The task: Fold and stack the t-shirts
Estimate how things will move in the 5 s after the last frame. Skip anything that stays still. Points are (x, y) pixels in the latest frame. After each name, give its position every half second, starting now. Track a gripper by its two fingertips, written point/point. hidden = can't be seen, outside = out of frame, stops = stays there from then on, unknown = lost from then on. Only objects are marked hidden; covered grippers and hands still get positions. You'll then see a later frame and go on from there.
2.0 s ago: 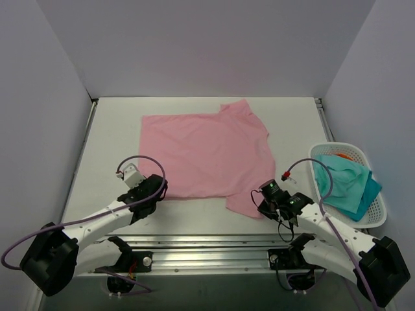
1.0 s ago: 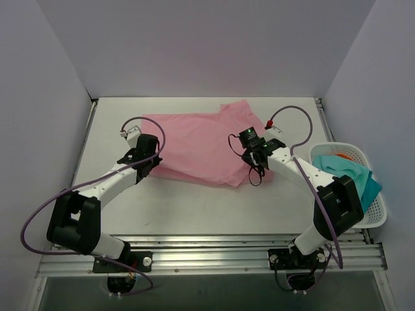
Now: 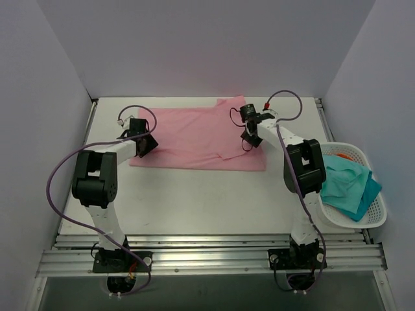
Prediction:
robot's left gripper: (146, 152)/(154, 146) (133, 142)/(148, 130) (123, 139)/(138, 125) (123, 140)/(138, 126) (123, 140)/(138, 127) (124, 141)/(139, 128) stops
robot's right gripper: (249, 141)/(254, 145) (246, 126)/(265, 138) (216, 148)/(236, 158) (229, 145)/(247, 156) (233, 147)/(249, 157) (234, 149)/(244, 155) (237, 150)/(238, 151) (237, 142)/(238, 142) (226, 128)/(235, 134) (232, 124)/(249, 136) (217, 125)/(235, 137)

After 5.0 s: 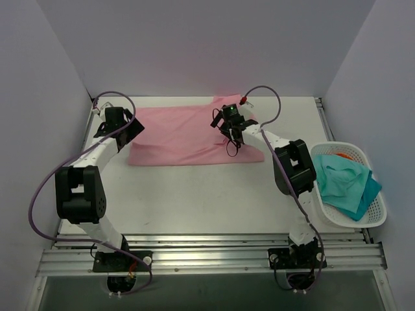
robot's left gripper: (126, 142)/(141, 129) (127, 142)/(142, 129) (128, 142)/(142, 129) (126, 123)/(139, 111) (130, 119)/(141, 108) (130, 118)/(142, 106) (131, 119)/(142, 107) (131, 119)/(142, 107) (131, 122)/(142, 110) (117, 124)/(133, 111) (129, 170)/(144, 156)
robot's right gripper: (216, 125)/(233, 137) (209, 128)/(226, 139) (201, 110)/(217, 120) (253, 89)/(268, 101) (246, 94)/(259, 104) (227, 91)/(239, 100) (225, 96)/(226, 97) (227, 92)/(240, 101) (225, 96)/(241, 104) (250, 102)/(269, 114) (245, 149)/(264, 160)

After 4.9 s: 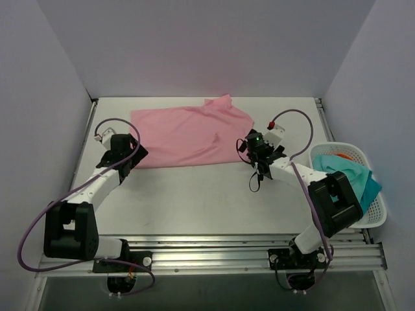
pink t-shirt: (193, 135) (193, 135) (193, 135) (193, 135) (198, 141) (197, 158) (200, 174) (201, 178) stops
robot's left gripper: (128, 165)/(143, 151) (134, 174)/(148, 160) (136, 169)/(149, 156) (142, 163)/(144, 161) (142, 165)/(142, 165) (137, 176)/(137, 176) (126, 196)/(140, 181) (126, 175)/(141, 161) (122, 158)/(135, 145) (122, 150)/(134, 137) (124, 148)/(135, 134)
robot's right gripper: (247, 146)/(266, 157) (243, 154)/(261, 165) (241, 149)/(258, 160) (250, 154)/(251, 155) (255, 163)/(256, 164) (259, 176)/(260, 177) (261, 182)/(279, 198) (254, 156)/(275, 170) (251, 134)/(270, 146) (247, 127)/(264, 137) (240, 127)/(251, 132)

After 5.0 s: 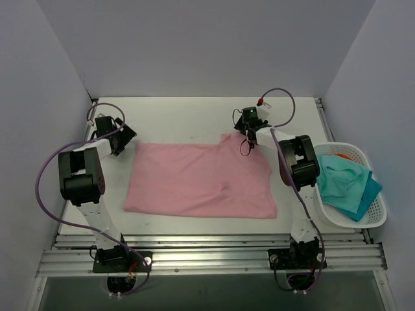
pink t-shirt: (201, 178) (201, 178) (201, 178) (201, 178) (201, 178) (200, 178) (197, 172) (199, 166) (196, 175) (195, 181) (191, 183)
robot's left gripper: (124, 148)/(135, 134) (124, 146)/(136, 133) (130, 144)/(142, 131) (140, 149)/(153, 137) (142, 149)/(146, 144) (141, 147)/(141, 147) (138, 142)/(138, 142) (135, 137)/(135, 137) (130, 150)/(130, 150) (127, 163)/(128, 162) (118, 180)/(135, 169)
robot's right gripper: (240, 127)/(251, 132) (243, 131)/(244, 131) (245, 131)/(246, 131) (247, 133)/(248, 133) (248, 133)/(249, 133) (249, 134)/(250, 134) (252, 125)/(253, 125) (248, 112)/(249, 113) (246, 137)/(247, 138) (252, 149)/(253, 149) (241, 169)/(262, 178)

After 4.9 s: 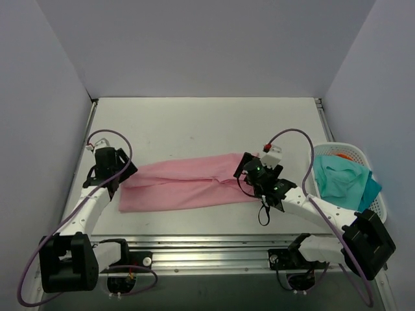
pink t-shirt: (191, 183) (191, 183) (191, 183) (182, 177) (177, 158) (179, 149) (180, 148) stops
robot's left gripper: (120, 175)/(134, 167) (121, 170)/(139, 160) (129, 161)/(148, 153) (129, 158)/(148, 150) (129, 158)/(148, 150) (128, 158)/(147, 150) (125, 157)/(144, 148) (122, 161)/(141, 151) stops
robot's right gripper: (240, 167)/(262, 175) (240, 168)/(261, 179) (244, 172)/(262, 181) (240, 158)/(241, 158) (212, 119)/(214, 120) (213, 104)/(229, 112) (231, 107)/(247, 122) (167, 175)/(187, 181) (149, 181)/(169, 188) (145, 187)/(166, 193) (156, 188)/(157, 188)

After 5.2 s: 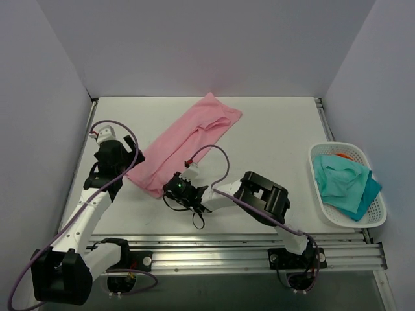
pink t-shirt: (184, 145) (203, 151) (209, 155) (209, 155) (209, 155) (209, 155) (210, 156) (215, 159) (219, 161) (222, 149) (223, 144)
robot's left gripper: (121, 161)/(140, 152) (140, 166)/(159, 159) (162, 193)/(183, 192) (162, 210)/(183, 207) (171, 206)/(190, 203) (175, 200)/(194, 196) (185, 200)/(185, 200) (186, 207)/(186, 207) (189, 201)/(189, 201) (194, 172)/(195, 172) (204, 150)/(206, 150)
robot's right gripper: (165, 187)/(166, 187) (210, 195)/(211, 195) (226, 196)/(246, 208) (227, 207)/(246, 218) (227, 207)/(238, 213) (222, 199)/(227, 202) (224, 199)/(225, 200) (233, 209)/(234, 210) (238, 207)/(239, 208) (244, 181)/(246, 182) (251, 164)/(253, 165)

